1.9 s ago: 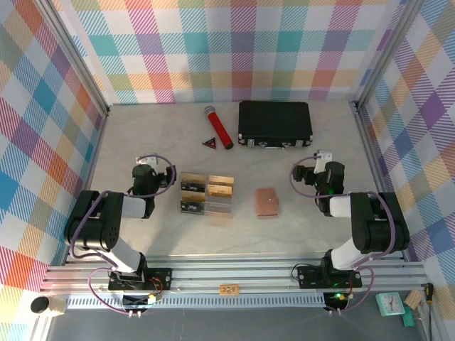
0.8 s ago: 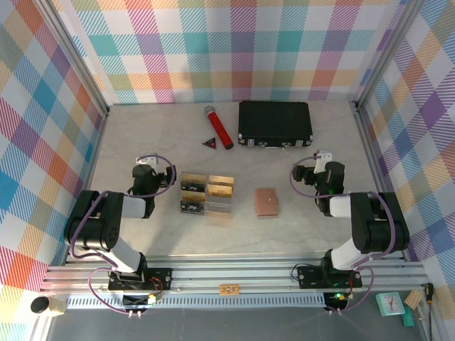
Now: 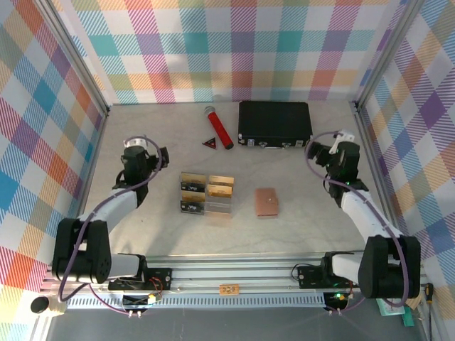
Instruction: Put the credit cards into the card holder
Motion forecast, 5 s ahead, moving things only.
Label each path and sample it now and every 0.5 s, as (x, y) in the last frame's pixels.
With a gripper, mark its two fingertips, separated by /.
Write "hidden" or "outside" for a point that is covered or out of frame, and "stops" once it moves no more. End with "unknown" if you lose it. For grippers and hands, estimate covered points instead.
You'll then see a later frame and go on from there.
clear acrylic card stand with cards: (207, 195) (207, 195) (207, 195) (207, 195) (207, 195) (207, 193) (212, 186) (218, 177) (222, 171) (225, 166) (227, 162)
robot's left gripper: (135, 154)/(160, 149) (135, 158)/(158, 145) (162, 198)/(184, 190) (169, 195)/(191, 188) (174, 186)/(196, 179) (178, 181)/(200, 174) (184, 174)/(205, 168) (191, 167)/(211, 161) (199, 156)/(219, 149) (201, 152)/(221, 144) (189, 149)/(209, 140)
robot's right gripper: (313, 142)/(338, 148) (292, 158)/(313, 167) (253, 214)/(275, 210) (235, 229)/(257, 219) (230, 224)/(252, 213) (227, 216)/(250, 206) (231, 198)/(255, 192) (234, 195)/(257, 189) (240, 181)/(263, 177) (240, 178)/(263, 174) (246, 187)/(269, 183)

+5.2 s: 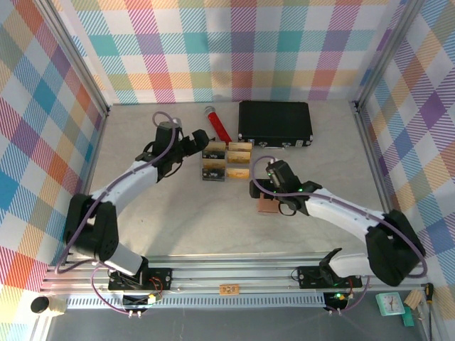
pink leather card holder: (269, 200) (269, 200) (269, 200) (269, 200) (269, 200) (268, 199) (267, 199) (267, 199) (267, 199) (266, 197) (264, 189)
robot's left gripper: (183, 147)/(203, 137) (186, 176)/(206, 167) (193, 185)/(214, 178) (195, 187)/(217, 180) (195, 189)/(217, 182) (196, 190)/(218, 183) (197, 192)/(219, 185) (197, 193)/(219, 186) (198, 194)/(220, 188) (199, 194)/(221, 188) (212, 184)/(232, 176)
robot's right gripper: (255, 187)/(279, 186) (276, 204)/(292, 211) (274, 207)/(282, 213) (272, 205)/(280, 211) (272, 204)/(278, 210) (272, 204)/(278, 209) (272, 205)/(278, 211) (272, 205)/(277, 210) (273, 206)/(276, 208) (273, 205)/(274, 205) (270, 193)/(270, 193)

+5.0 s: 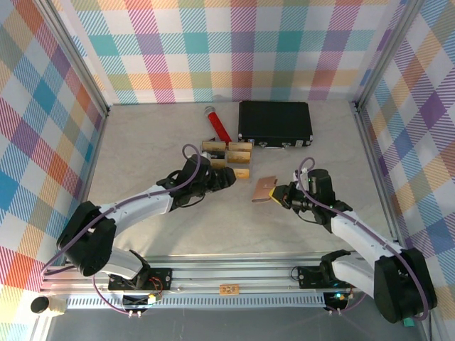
pink leather card holder: (264, 189) (245, 181) (237, 178) (229, 175) (226, 174) (226, 176) (225, 178) (223, 178) (221, 182) (220, 190) (220, 190)
robot's left gripper: (211, 184)/(232, 177) (221, 176)/(237, 164) (220, 174)/(233, 160) (216, 167)/(223, 156) (217, 168)/(222, 162) (221, 167)/(222, 167) (218, 169)/(219, 169) (217, 169)/(218, 168) (214, 173)/(215, 173) (207, 169)/(209, 167) (209, 172)/(220, 171)
robot's right gripper: (270, 193)/(271, 194) (252, 185)/(252, 185) (235, 182)/(236, 183) (236, 183)/(236, 184) (236, 184)/(236, 184) (236, 185)/(236, 185) (236, 174)/(253, 179) (221, 177)/(240, 179) (235, 183)/(254, 185) (246, 181)/(267, 185) (247, 189)/(266, 195)

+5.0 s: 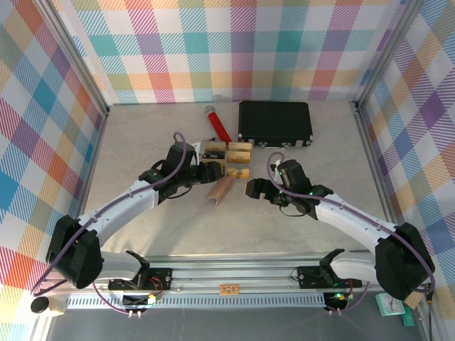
pink leather card holder: (220, 190) (220, 190) (221, 190) (221, 189) (222, 170) (228, 159) (231, 159) (232, 161) (232, 162) stops
robot's left gripper: (209, 172)/(220, 170) (218, 180)/(232, 185) (217, 182)/(229, 188) (224, 185)/(225, 185) (210, 166)/(211, 166) (222, 155)/(222, 155) (224, 158)/(224, 157) (225, 158)/(225, 158) (226, 161)/(226, 160) (226, 160)/(226, 160) (223, 160)/(223, 157)
robot's right gripper: (248, 189)/(266, 195) (257, 194)/(275, 201) (259, 195)/(277, 203) (259, 194)/(276, 202) (251, 185)/(264, 194) (246, 168)/(255, 176) (248, 166)/(256, 174) (244, 165)/(251, 173) (240, 162)/(246, 168) (240, 163)/(242, 166) (239, 167)/(240, 167)

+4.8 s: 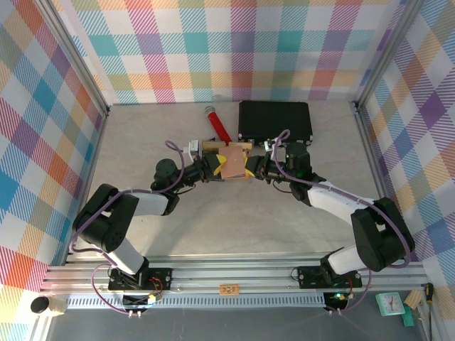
pink leather card holder: (232, 163) (230, 170) (232, 172) (232, 174) (231, 179) (227, 195) (223, 208) stops
robot's left gripper: (227, 160)/(227, 160) (208, 147)/(215, 143) (220, 166)/(234, 167) (228, 164)/(242, 168) (227, 169)/(235, 171) (200, 195)/(207, 197) (196, 202)/(203, 203) (193, 204)/(199, 205) (194, 192)/(204, 194) (211, 188)/(223, 188) (216, 203)/(226, 202)
robot's right gripper: (240, 165)/(240, 165) (240, 170)/(241, 170) (242, 173)/(242, 173) (242, 174)/(242, 174) (243, 177)/(244, 177) (242, 189)/(242, 189) (239, 209)/(239, 209) (239, 205)/(245, 209) (246, 201)/(255, 204) (237, 207)/(240, 208) (237, 211)/(239, 211)

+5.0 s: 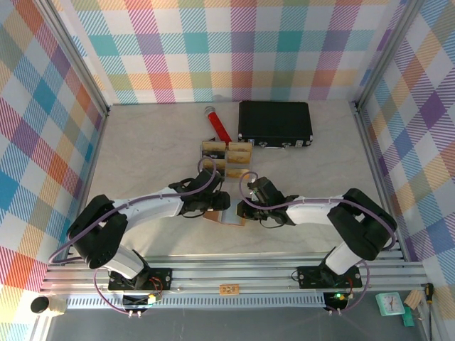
robot's left gripper: (216, 203)/(226, 202) (210, 207)/(221, 206) (210, 204)/(221, 203) (205, 207)/(216, 207) stops
robot's right gripper: (237, 211)/(239, 211) (237, 212)/(239, 212) (235, 206)/(241, 206) (240, 208)/(244, 209) (243, 208)/(247, 208) (235, 204)/(238, 204) (234, 208)/(236, 208) (230, 206)/(232, 206) stops

